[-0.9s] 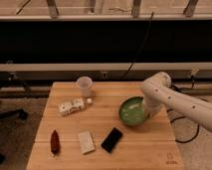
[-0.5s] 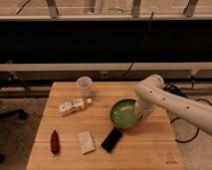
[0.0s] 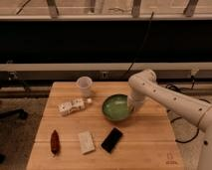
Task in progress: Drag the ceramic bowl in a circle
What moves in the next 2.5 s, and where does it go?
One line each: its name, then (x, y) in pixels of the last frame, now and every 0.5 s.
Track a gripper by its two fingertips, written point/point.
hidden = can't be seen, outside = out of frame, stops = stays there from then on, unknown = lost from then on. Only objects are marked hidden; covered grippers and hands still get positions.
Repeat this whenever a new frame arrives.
green ceramic bowl: (117, 108) (113, 102) (114, 94) (124, 90) (128, 96) (132, 102)
robot's right gripper: (131, 113)/(130, 113) (127, 106)/(126, 106) (128, 98)/(127, 98) (136, 95)/(135, 95) (145, 101)/(144, 100) (146, 109)/(145, 109)

